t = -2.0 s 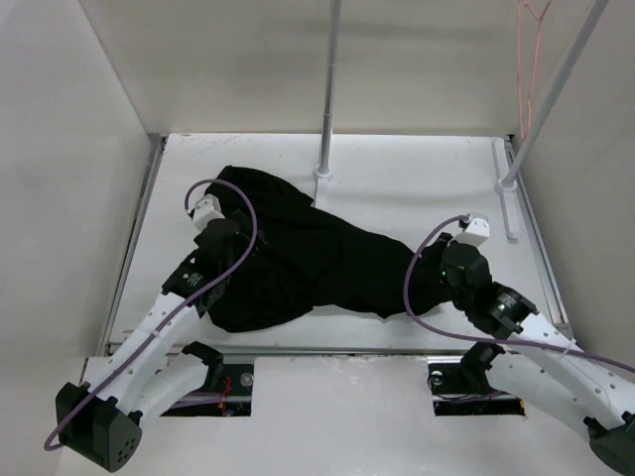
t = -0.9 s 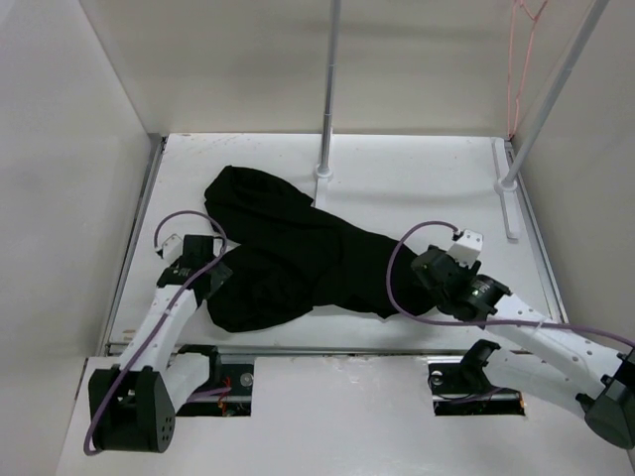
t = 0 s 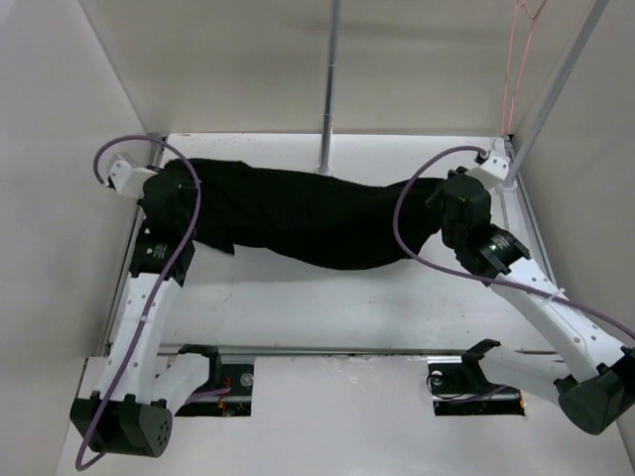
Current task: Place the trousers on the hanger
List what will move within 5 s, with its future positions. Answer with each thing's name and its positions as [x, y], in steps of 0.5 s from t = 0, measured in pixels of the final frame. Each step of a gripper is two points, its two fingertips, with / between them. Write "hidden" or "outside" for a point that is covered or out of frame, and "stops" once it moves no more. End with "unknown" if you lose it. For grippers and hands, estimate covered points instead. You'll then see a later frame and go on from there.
black trousers: [306, 212] [303, 219] [305, 216] [296, 248] [295, 250] [293, 250] [286, 249] [281, 251] stops
robot's left gripper: [180, 173]/[182, 170] [170, 183]/[173, 179] [154, 184]/[158, 179] [151, 236]/[179, 213] [168, 266]/[183, 249] [136, 232]/[138, 228] [146, 212]/[168, 197] [205, 186]/[227, 172] [214, 191]/[216, 189] [188, 176]/[214, 158] [171, 180]/[189, 162]
robot's right gripper: [441, 182]/[441, 182] [431, 182]/[431, 182] [449, 197]/[449, 197] [456, 240]/[456, 240] [445, 236]/[445, 236] [435, 237]/[435, 237] [430, 237]/[430, 237] [437, 242]/[437, 242] [441, 246]/[441, 246] [436, 245]/[436, 245] [433, 246]/[433, 246]

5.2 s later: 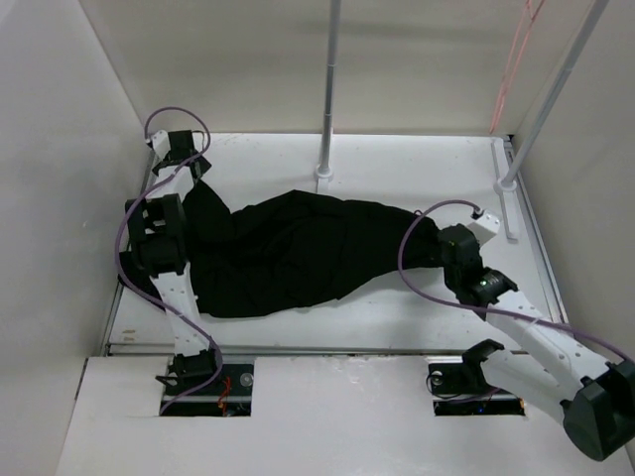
black trousers: [278, 254] [290, 255] [295, 256] [295, 255] [295, 255] [295, 255] [295, 255] [288, 254] [277, 253] [273, 253] [270, 253]
robot's left gripper: [183, 187]/[200, 171] [190, 178]/[192, 176] [160, 152]/[169, 144] [234, 172]/[249, 162] [360, 248]/[386, 254] [394, 251]/[419, 266] [407, 262]/[431, 279] [385, 272]/[388, 274] [322, 274]/[326, 275] [318, 290]/[321, 291] [315, 293]/[318, 294]
robot's right gripper: [443, 242]/[443, 242] [469, 239]/[469, 239] [470, 246]/[485, 261] [450, 249]/[450, 249] [495, 214]/[506, 227] [507, 208]/[518, 224] [508, 209]/[518, 224] [497, 224]/[499, 227] [429, 247]/[448, 260] [409, 251]/[424, 260] [409, 213]/[409, 213]

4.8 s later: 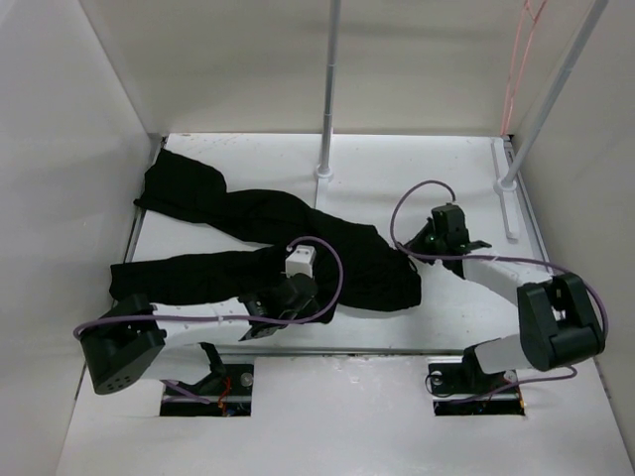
black trousers: [270, 253] [271, 253] [272, 253] [272, 253] [273, 253] [278, 253] [285, 253] [295, 257] stops
robot's left gripper: [313, 291]/[316, 292] [322, 294]/[325, 295] [318, 295]/[331, 298] [353, 282]/[373, 291] [387, 291]/[410, 308] [410, 290]/[418, 297] [433, 298]/[435, 301] [410, 281]/[438, 301] [239, 188]/[267, 172] [182, 140]/[192, 131] [167, 171]/[181, 160]
robot's right gripper: [404, 247]/[404, 247] [425, 215]/[425, 215] [440, 226]/[462, 243] [434, 231]/[446, 240] [422, 235]/[428, 241] [433, 223]/[433, 223] [441, 219]/[441, 219] [453, 198]/[466, 216] [451, 205]/[451, 205] [412, 227]/[413, 228] [401, 235]/[403, 235]

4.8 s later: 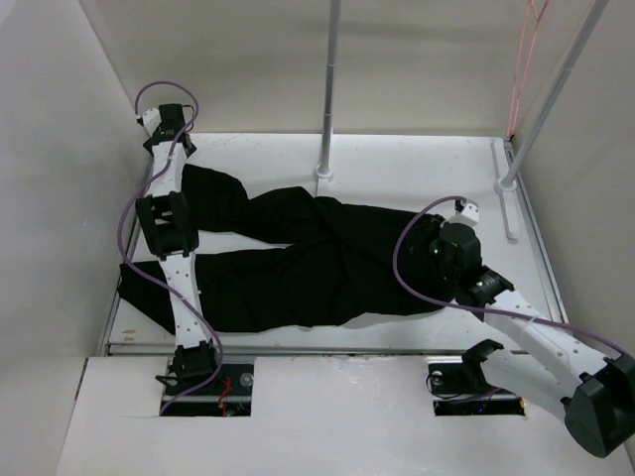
robot's left gripper: [171, 167]/[183, 157] [168, 165]/[181, 155] [173, 167]/[184, 158] [177, 166]/[180, 164] [162, 126]/[164, 124] [167, 132]/[169, 130] [164, 133]/[166, 131] [164, 131]/[166, 128] [137, 155]/[139, 152] [124, 181]/[126, 178] [135, 168]/[137, 165]
robot's right gripper: [407, 231]/[408, 231] [394, 239]/[396, 239] [384, 244]/[386, 244] [393, 229]/[401, 231] [428, 194]/[446, 204] [429, 207]/[445, 216] [440, 216]/[452, 224] [449, 203]/[449, 203] [461, 198]/[462, 199] [434, 214]/[440, 221] [457, 202]/[457, 202]

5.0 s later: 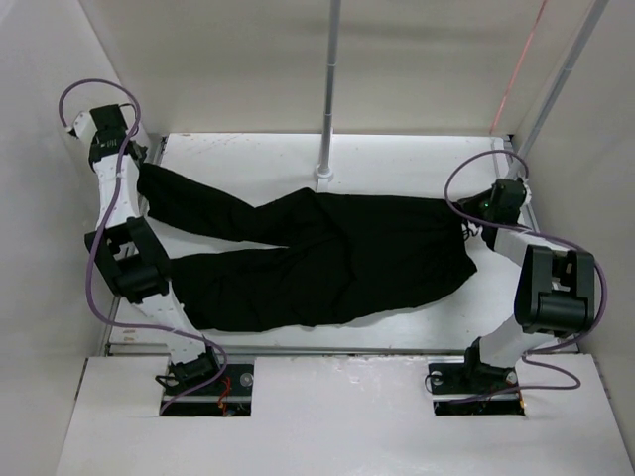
black trousers: [302, 257] [303, 255] [304, 255] [305, 259] [307, 264] [312, 272] [319, 281] [319, 282] [319, 282] [307, 264] [302, 257]
robot's left gripper: [135, 165]/[137, 162] [139, 164]/[140, 161] [103, 166]/[104, 163] [100, 195]/[101, 191] [108, 229]/[108, 226] [94, 236]/[94, 232] [114, 282]/[118, 247] [205, 241]/[226, 222] [243, 266]/[262, 253] [233, 227]/[247, 210] [222, 223]/[240, 202]
robot's right gripper: [461, 201]/[461, 201] [479, 202]/[479, 202] [485, 203]/[485, 203] [493, 208]/[493, 208] [491, 221]/[491, 221] [509, 233]/[509, 233] [508, 246]/[511, 268] [468, 230]/[471, 233] [426, 260]/[426, 260] [424, 270]/[426, 272] [412, 249]/[420, 253]

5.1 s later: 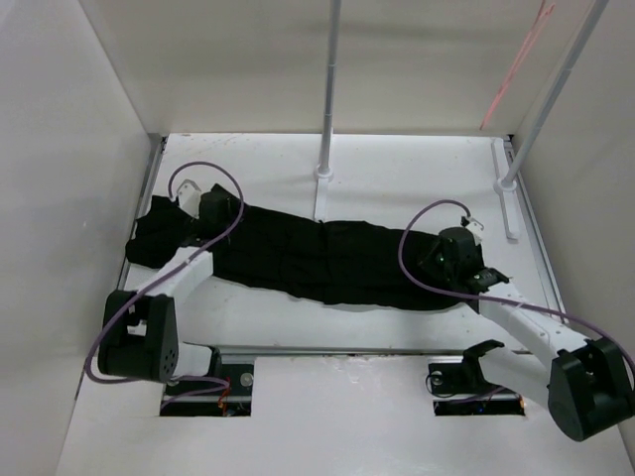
black trousers: [302, 257] [302, 257] [302, 257] [302, 257] [297, 258] [295, 259] [295, 259] [295, 259] [297, 258] [347, 262] [328, 256]
robot's left gripper: [223, 223]/[241, 202] [341, 251]/[367, 247] [270, 220]/[290, 206] [196, 238]/[199, 228] [172, 254]/[173, 232] [258, 200]/[273, 182] [319, 242]/[341, 235] [324, 243]/[345, 237] [324, 242]/[345, 236] [322, 231]/[343, 225] [188, 220]/[204, 198]
robot's right gripper: [420, 256]/[423, 259] [443, 258]/[451, 267] [453, 253]/[455, 254] [402, 256]/[405, 258] [416, 252]/[418, 253] [450, 224]/[466, 242] [463, 263]/[481, 288] [459, 268]/[472, 291] [468, 265]/[469, 268] [529, 237]/[530, 240] [430, 188]/[433, 189]

